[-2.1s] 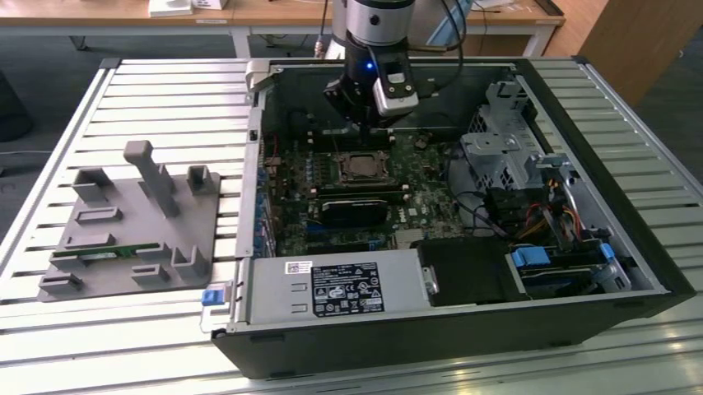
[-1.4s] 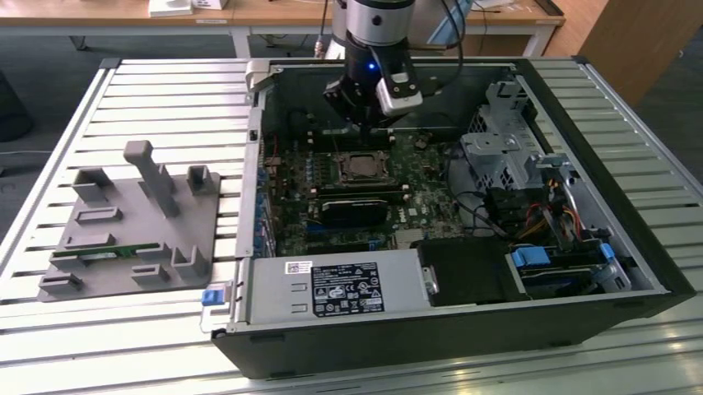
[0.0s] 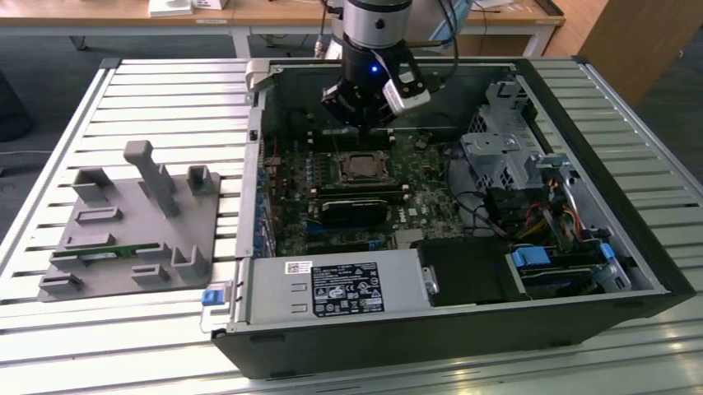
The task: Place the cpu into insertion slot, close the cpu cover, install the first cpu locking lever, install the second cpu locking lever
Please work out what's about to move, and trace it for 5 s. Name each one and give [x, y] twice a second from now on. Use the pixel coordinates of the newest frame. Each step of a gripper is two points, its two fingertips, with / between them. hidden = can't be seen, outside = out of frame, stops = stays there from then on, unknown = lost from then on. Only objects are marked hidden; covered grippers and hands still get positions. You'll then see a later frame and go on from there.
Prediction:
gripper: [361, 148]/[361, 148] [352, 148]/[351, 148] [344, 148]/[344, 148] [340, 148]/[340, 148] [335, 148]/[334, 148] [330, 148]/[330, 148] [326, 146]/[325, 146] [324, 143]/[324, 143] [323, 140]/[323, 140] stops

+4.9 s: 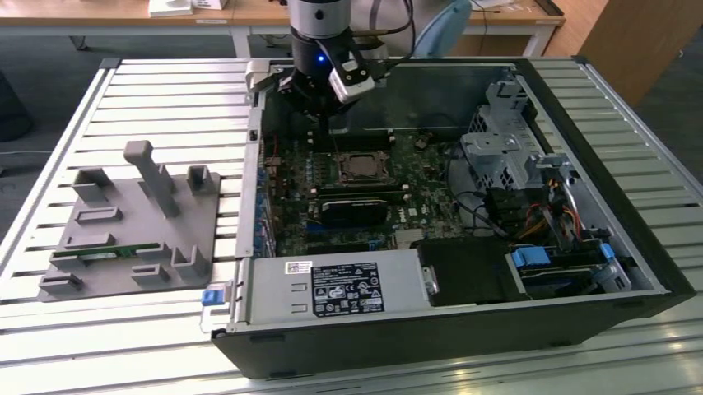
metal cpu locking lever: [334, 142] [334, 142] [336, 141] [341, 140] [351, 143] [357, 145] stops
gripper: [324, 136]/[323, 136] [327, 136]/[327, 136] [329, 137]/[329, 137] [337, 137]/[336, 137] [345, 137]/[345, 137] [346, 135]/[345, 135] [345, 134]/[345, 134] [346, 134]/[345, 134] [347, 136]/[347, 136] stops

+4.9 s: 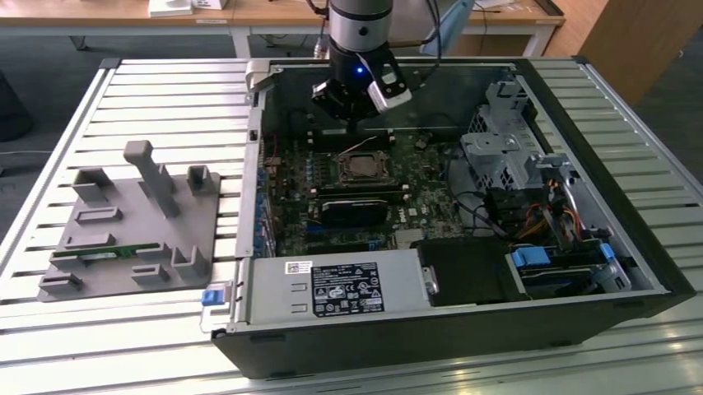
gripper: [351, 138]/[350, 138] [354, 140]/[354, 140] [356, 141]/[356, 141] [358, 142]/[358, 142] [360, 143]/[360, 143] [362, 143]/[362, 143] [364, 144]/[364, 144] [366, 144]/[365, 144] [366, 146]/[366, 146] [367, 149]/[367, 149] [368, 152]/[367, 152]

